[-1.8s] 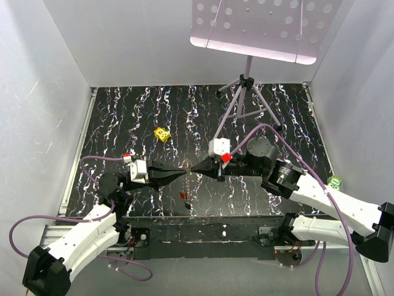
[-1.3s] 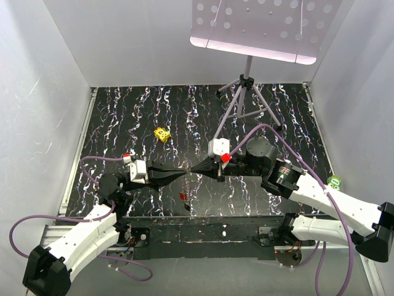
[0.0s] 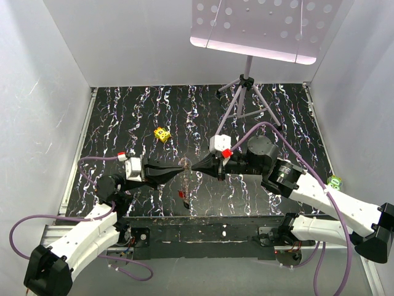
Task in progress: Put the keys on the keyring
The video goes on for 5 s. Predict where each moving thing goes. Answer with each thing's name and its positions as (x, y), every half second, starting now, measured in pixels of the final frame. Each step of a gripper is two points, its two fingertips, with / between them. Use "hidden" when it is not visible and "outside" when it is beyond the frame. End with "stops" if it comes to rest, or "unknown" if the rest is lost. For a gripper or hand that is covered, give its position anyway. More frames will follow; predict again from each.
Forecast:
large metal keyring with tagged keys: (186, 180) (180, 173) (182, 171) (183, 171) (182, 172) (182, 174) (183, 175) (184, 177) stops
green-tagged key: (191, 172) (188, 167) (186, 164) (186, 162) (186, 162) (186, 164) (186, 166) (188, 169) (190, 172) stops
robot's left gripper: (183, 166)/(184, 168) (176, 156)/(177, 158) (178, 154)/(178, 155) (178, 154)/(179, 156) (179, 156)/(179, 157) (179, 155)/(179, 157) (179, 158)/(180, 160) (182, 165)/(183, 167) stops
robot's right gripper: (191, 167)/(191, 167) (189, 161)/(189, 161) (187, 158)/(187, 158) (187, 156)/(187, 156) (187, 156)/(187, 156) (187, 157)/(187, 157) (187, 159)/(187, 159) (191, 170)/(191, 170) (191, 168)/(191, 168) stops

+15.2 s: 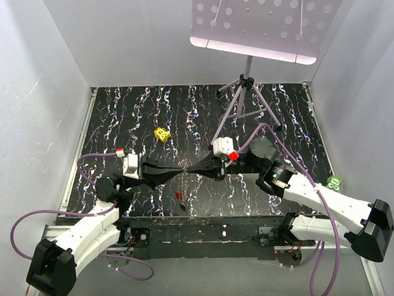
large metal keyring with tagged keys: (184, 181) (184, 180) (183, 177) (181, 176) (181, 180) (181, 183) (181, 184) (182, 184) (179, 185) (191, 185) (204, 190)
green-tagged key: (186, 175) (187, 175) (186, 172) (183, 169) (182, 172) (183, 175) (183, 176) (183, 177) (182, 179) (194, 179) (205, 185)
robot's left gripper: (183, 167)/(183, 169) (182, 166)/(183, 168) (182, 162)/(182, 163) (178, 159)/(179, 160) (177, 163)/(178, 165) (180, 168)/(180, 170) (180, 168)/(180, 170) (180, 168)/(180, 170) (179, 166)/(180, 170) (176, 152)/(181, 175) (187, 160)/(188, 178)
robot's right gripper: (187, 169)/(187, 169) (188, 171)/(188, 171) (187, 170)/(187, 170) (185, 173)/(185, 168) (192, 168)/(193, 155) (187, 169)/(187, 164) (182, 172)/(182, 168) (181, 170)/(181, 170) (181, 170)/(181, 170) (191, 173)/(191, 173) (205, 181)/(205, 181)

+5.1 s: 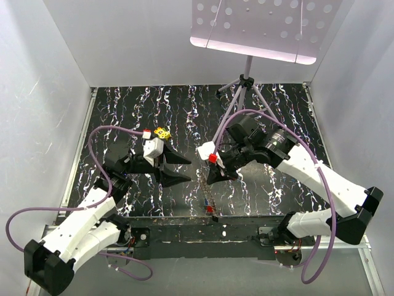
large metal keyring with tagged keys: (207, 192) (206, 189) (208, 191) (209, 192) (209, 191) (206, 190) (202, 187) (201, 181) (198, 176) (199, 175) (193, 174)
green-tagged key: (208, 187) (209, 186) (211, 184) (211, 184) (211, 184) (210, 183) (206, 181) (204, 174) (201, 169) (201, 169) (199, 172)
robot's left gripper: (191, 163)/(191, 178) (200, 172)/(200, 183) (205, 174)/(205, 184) (207, 177)/(207, 182) (208, 178)/(208, 182) (206, 178)/(206, 180) (202, 176)/(202, 177) (198, 165)/(198, 166) (196, 161)/(197, 163) stops
robot's right gripper: (207, 183)/(207, 183) (208, 180)/(208, 180) (208, 180)/(208, 180) (207, 179)/(207, 179) (207, 179)/(207, 179) (208, 177)/(207, 170) (212, 181)/(209, 169) (205, 165)/(206, 158) (202, 161)/(203, 157) (202, 160)/(202, 160) (199, 164)/(199, 164)

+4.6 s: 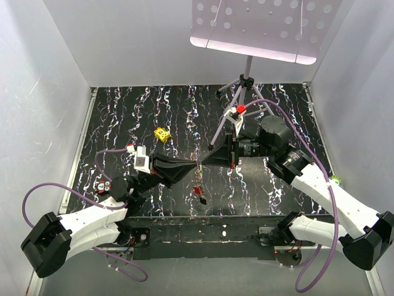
large metal keyring with tagged keys: (199, 175) (191, 173) (195, 175) (195, 177) (195, 177) (198, 180) (206, 180) (213, 181) (214, 184) (212, 182) (206, 181)
green-tagged key: (201, 169) (199, 173) (198, 171) (198, 172) (198, 172) (200, 175) (209, 177) (215, 177) (215, 177) (215, 177) (212, 175)
robot's left gripper: (195, 161)/(196, 163) (195, 161)/(195, 162) (192, 161)/(193, 162) (193, 162)/(193, 164) (193, 162)/(193, 164) (190, 157)/(194, 175) (198, 159)/(202, 182) (205, 160)/(208, 172) (211, 162)/(212, 170) (212, 167)/(213, 170) (210, 170)/(210, 172)
robot's right gripper: (201, 160)/(201, 160) (198, 166)/(198, 166) (203, 165)/(203, 159) (198, 168)/(197, 162) (195, 167)/(194, 164) (197, 167)/(197, 167) (211, 170)/(211, 170) (215, 171)/(215, 171) (214, 171)/(214, 171) (214, 171)/(214, 171) (212, 173)/(211, 168)

